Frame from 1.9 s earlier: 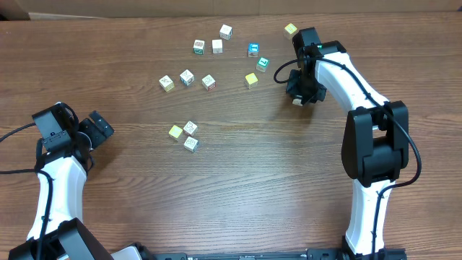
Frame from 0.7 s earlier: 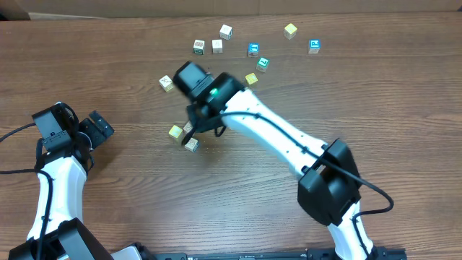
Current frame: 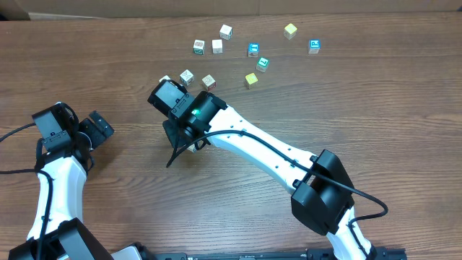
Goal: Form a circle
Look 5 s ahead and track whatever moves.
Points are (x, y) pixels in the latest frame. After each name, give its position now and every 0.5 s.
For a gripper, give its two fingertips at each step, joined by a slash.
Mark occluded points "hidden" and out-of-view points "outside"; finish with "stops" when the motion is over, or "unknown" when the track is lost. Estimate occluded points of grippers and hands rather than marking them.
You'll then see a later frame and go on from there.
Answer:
robot's right gripper: (180, 134)/(186, 132) (203, 123)/(209, 121) (189, 132)/(194, 130) (161, 156)/(166, 151) (167, 161)/(171, 157) (164, 157)/(168, 153) (169, 157)/(174, 152) stops

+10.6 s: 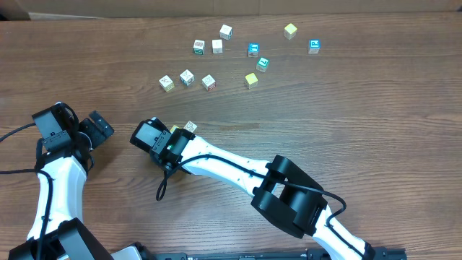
robot's right gripper: (172, 156)/(178, 149) (172, 153)/(179, 147) (172, 153)/(179, 146) (171, 152)/(178, 145) (168, 146)/(171, 143) (161, 158)/(161, 158) (173, 164)/(173, 164) (175, 159)/(175, 159) (174, 157)/(174, 157) (176, 158)/(177, 158) (167, 152)/(167, 152)

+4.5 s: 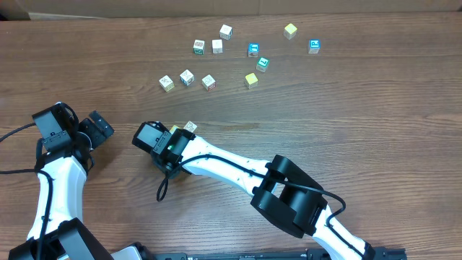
robot's right gripper: (176, 158)/(177, 158) (167, 152)/(167, 152) (166, 154)/(166, 154) (171, 156)/(171, 156) (170, 154)/(170, 154) (170, 154)/(170, 154) (171, 153)/(171, 153) (163, 146)/(163, 146) (197, 121)/(197, 121) (212, 151)/(212, 151) (206, 153)/(206, 153)

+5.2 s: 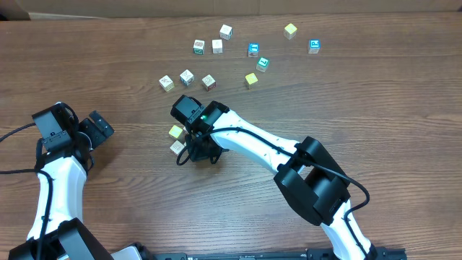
robot's left gripper: (75, 144)/(102, 122) (75, 144)/(102, 122) (75, 144)/(102, 122) (75, 144)/(102, 122) (75, 144)/(102, 122) (75, 144)/(102, 122) (75, 144)/(102, 122) (75, 144)/(102, 122) (75, 144)/(102, 122) (67, 147)/(95, 125) (102, 126)/(126, 109)
robot's right gripper: (204, 155)/(204, 155) (201, 156)/(201, 156) (197, 157)/(197, 157) (197, 158)/(197, 158) (197, 155)/(197, 155) (198, 155)/(198, 155) (196, 154)/(196, 154) (208, 143)/(208, 143) (272, 104)/(273, 104) (327, 90)/(354, 103) (333, 81)/(359, 98)

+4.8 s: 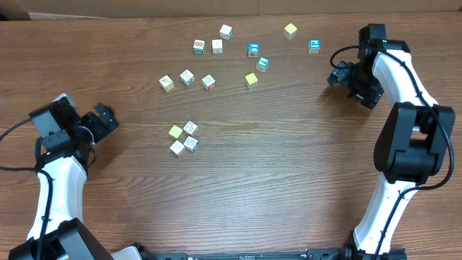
robot's left gripper: (85, 130)/(111, 111) (105, 98)/(137, 91) (154, 125)/(177, 130) (162, 144)/(181, 150) (166, 144)/(184, 150) (167, 147)/(184, 153) (169, 148)/(182, 153) (171, 149)/(180, 152) (169, 148)/(178, 151) (166, 147)/(179, 151) (161, 131)/(184, 139)

